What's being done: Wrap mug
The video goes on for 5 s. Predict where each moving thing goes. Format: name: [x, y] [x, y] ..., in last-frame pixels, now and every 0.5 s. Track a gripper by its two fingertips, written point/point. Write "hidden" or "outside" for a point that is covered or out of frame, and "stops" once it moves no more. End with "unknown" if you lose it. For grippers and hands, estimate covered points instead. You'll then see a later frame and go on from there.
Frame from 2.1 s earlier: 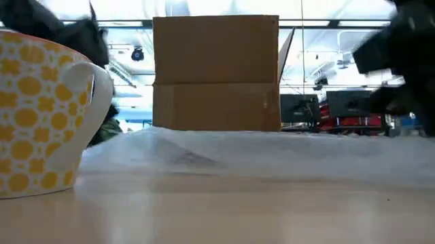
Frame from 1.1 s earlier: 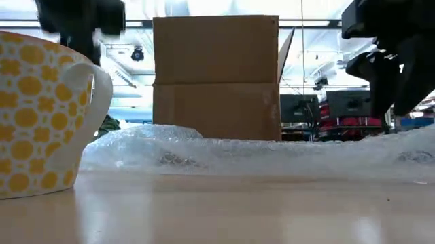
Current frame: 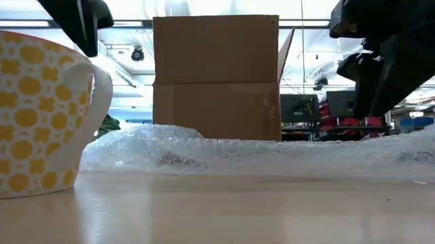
yellow patterned mug: [39, 113] [39, 112] [113, 76] [193, 93] [191, 119] [191, 119] [191, 119] [202, 113] [221, 102] [243, 97] [279, 113]
left gripper: [75, 60]/[94, 57] [38, 81]/[50, 77] [91, 48]/[101, 45] [159, 90]/[169, 87] [149, 117]/[158, 115] [128, 125]/[136, 124] [108, 132]/[114, 133] [103, 135]/[109, 134] [109, 133]/[115, 131] [115, 132]/[121, 128] [118, 129]/[124, 125]
right gripper: [358, 120]/[376, 117] [342, 113]/[358, 110] [315, 110]/[328, 109] [296, 103]/[306, 105] [288, 81]/[293, 83] [266, 98]/[271, 101] [245, 115]/[249, 118] [243, 110]/[247, 114] [254, 91]/[257, 96] [269, 80]/[272, 86] [302, 99]/[306, 104]

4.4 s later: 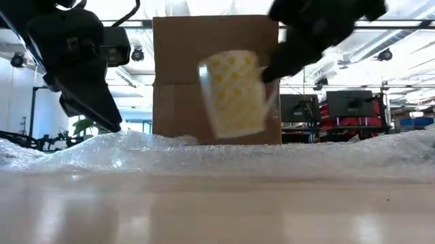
yellow patterned mug: [236, 94] [272, 110] [308, 126] [323, 132] stops
bubble wrap sheet: [230, 157] [230, 157] [230, 157] [230, 157] [230, 157] [230, 157] [230, 157] [221, 157] stops
left gripper: [114, 132]/[120, 128] [117, 130]/[123, 126] [120, 127]/[127, 123] [97, 121]/[105, 118] [58, 113]/[66, 110] [30, 123]/[46, 116] [10, 149]/[22, 151] [38, 139]/[45, 138] [39, 144]/[45, 144] [17, 150]/[41, 153] [37, 149]/[68, 142]
right gripper: [262, 76]/[266, 82] [295, 95]/[299, 100] [329, 114]/[333, 119] [339, 113]/[343, 117] [334, 99]/[339, 102] [317, 120]/[322, 124] [313, 143]/[327, 146] [309, 145]/[322, 147] stops

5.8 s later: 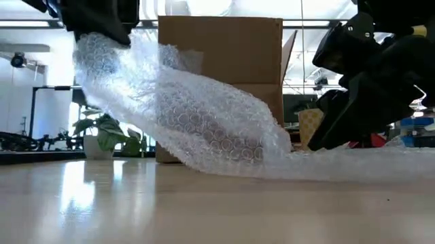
bubble wrap sheet: [212, 125] [209, 126] [209, 126] [207, 125] [209, 125] [211, 127] [211, 127] [209, 135] [215, 143] [220, 151] [224, 158]
left gripper: [112, 58]/[129, 46] [109, 64]/[126, 54] [109, 64]/[126, 54] [105, 63]/[122, 51] [110, 65]/[127, 54] [109, 65]/[125, 53] [110, 67]/[126, 56] [104, 79]/[122, 69] [122, 92]/[128, 71] [126, 87]/[129, 67] [127, 84]/[132, 69]
right gripper: [309, 147]/[324, 148] [309, 147]/[324, 148] [309, 147]/[324, 148] [301, 151]/[319, 150] [283, 137]/[302, 136] [302, 157]/[319, 158] [273, 134]/[284, 138] [273, 132]/[282, 136] [274, 100]/[281, 103] [299, 105]/[308, 108] [324, 118]/[335, 120]

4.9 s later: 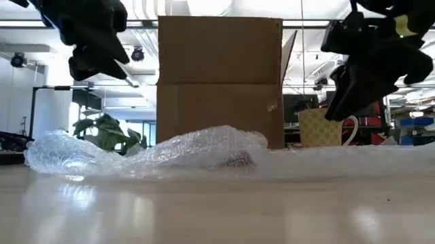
bubble wrap sheet: [224, 158] [224, 158] [224, 158] [224, 157] [224, 157] [224, 157] [224, 157] [204, 144] [171, 124] [164, 120] [167, 129]
left gripper: [125, 78]/[129, 62] [129, 130]/[137, 122] [132, 122]/[147, 121] [136, 84]/[159, 88] [137, 108]/[147, 102] [127, 145]/[141, 142] [134, 155]/[146, 152] [134, 101]/[148, 95] [103, 35]/[121, 25] outside [61, 12]/[71, 7]
right gripper: [326, 119]/[336, 121] [320, 118]/[331, 120] [317, 109]/[328, 110] [312, 95]/[325, 94] [312, 95]/[324, 94] [314, 105]/[325, 105] [313, 109]/[324, 109] [312, 94]/[321, 96] [301, 93]/[309, 99] [289, 118]/[301, 123] [297, 115]/[309, 117]

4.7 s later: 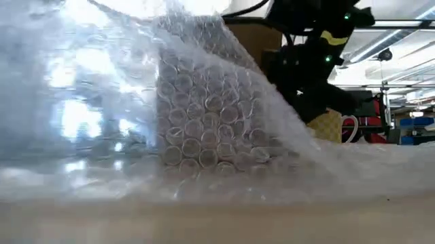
yellow patterned mug: [324, 133] [324, 133] [324, 133] [324, 133] [324, 133] hidden hidden hidden hidden [324, 133] [327, 124]
bubble wrap sheet: [167, 121] [167, 133] [167, 133] [169, 134] [188, 120] [204, 105] [210, 97] [216, 90] [217, 141] [219, 184] [221, 190]
left gripper: outside [61, 12]/[71, 7] [61, 12]/[71, 7] [47, 30]/[71, 14] [65, 28]/[84, 17] outside outside outside outside outside [48, 59]/[80, 46]
right gripper: [289, 125]/[302, 127] [300, 110]/[313, 112] [309, 142]/[320, 142] [307, 132]/[315, 132] [304, 84]/[309, 84] outside outside outside outside outside [326, 74]/[338, 72]

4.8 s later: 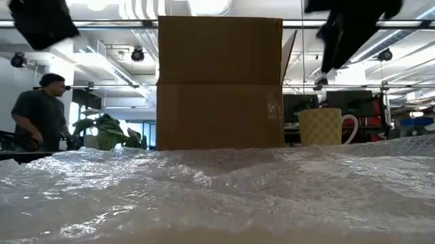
yellow patterned mug: [324, 133] [332, 112] [340, 91] [300, 66] [277, 118] [275, 119] stops
bubble wrap sheet: [221, 189] [221, 192] [221, 195] [221, 194] [221, 194] [222, 195] [225, 194] [228, 192] [235, 188] [254, 171] [262, 163]
left gripper: [37, 49]/[76, 34] [63, 74]/[86, 63] [88, 98]/[95, 93] [91, 95]/[98, 91] [94, 92]/[101, 88] [96, 90]/[103, 86] [99, 88]/[106, 83] [103, 85]/[109, 79] [107, 81]/[119, 72] [112, 72]/[158, 49] [154, 70]/[219, 39]
right gripper: [324, 73]/[337, 69] [330, 75]/[340, 75] [337, 76]/[343, 81] [316, 36]/[323, 44] [297, 87]/[303, 94] [326, 39]/[333, 48] [360, 72]/[368, 79] [394, 106]/[403, 110] [404, 120]/[416, 126] [315, 56]/[340, 76] [269, 50]/[291, 62]

